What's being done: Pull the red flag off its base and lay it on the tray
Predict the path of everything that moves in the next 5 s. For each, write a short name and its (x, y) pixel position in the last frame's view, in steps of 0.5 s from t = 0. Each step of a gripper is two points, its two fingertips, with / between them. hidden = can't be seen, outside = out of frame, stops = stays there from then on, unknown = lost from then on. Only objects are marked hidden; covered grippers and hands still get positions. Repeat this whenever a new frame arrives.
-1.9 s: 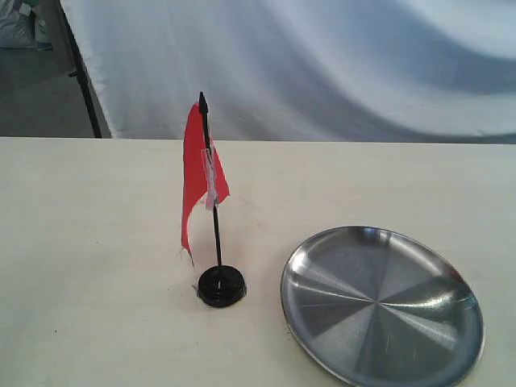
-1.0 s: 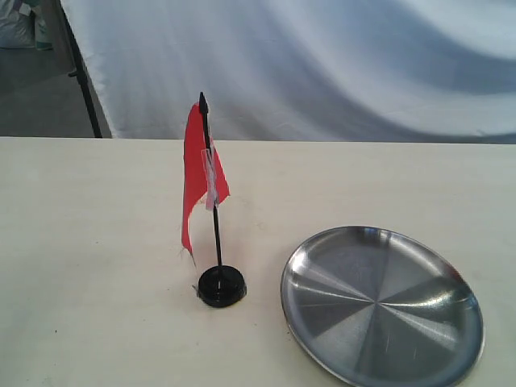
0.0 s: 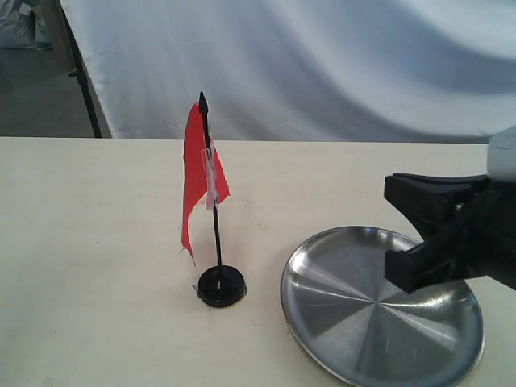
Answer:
red flag on black pole: (204, 177) (204, 177) (204, 177) (203, 177) (204, 179) (204, 180) (194, 164) (239, 118) (291, 181) (325, 261) (342, 313)
robot's right gripper: (393, 182)/(393, 182) (354, 149)/(354, 149) (259, 170)/(284, 157) (190, 195)/(249, 169) (204, 193)/(233, 180) (213, 187)/(219, 184) (189, 160)/(195, 156) (259, 110)/(266, 106) (350, 185)/(356, 179) (400, 254)/(405, 248) (396, 318)/(399, 312)

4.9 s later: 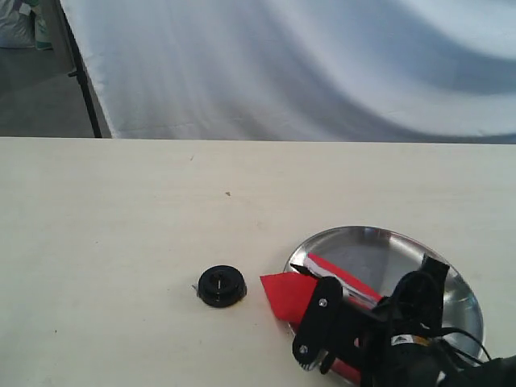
red flag on black pole: (343, 314) (341, 308) (340, 302) (339, 299) (346, 298) (354, 298) stops
robot's right gripper: (393, 310)/(396, 304) (386, 300)/(388, 294) (375, 281)/(377, 276) (373, 280)/(375, 275) (359, 292)/(388, 238) (357, 287)/(386, 240) (348, 220)/(348, 220) (378, 109)/(378, 109) (388, 72)/(389, 72) (348, 105)/(348, 105) (450, 73)/(450, 73)

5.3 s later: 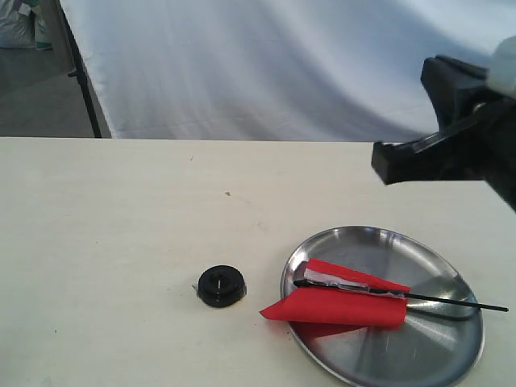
robot's right gripper: (432, 62)/(432, 62) outside outside outside outside outside outside outside outside outside (471, 323)/(471, 323)

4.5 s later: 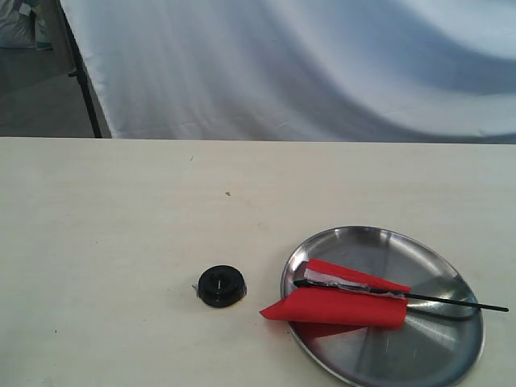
robot's right gripper: outside (471, 323)/(471, 323) (510, 253)/(510, 253) outside outside outside outside outside outside stops

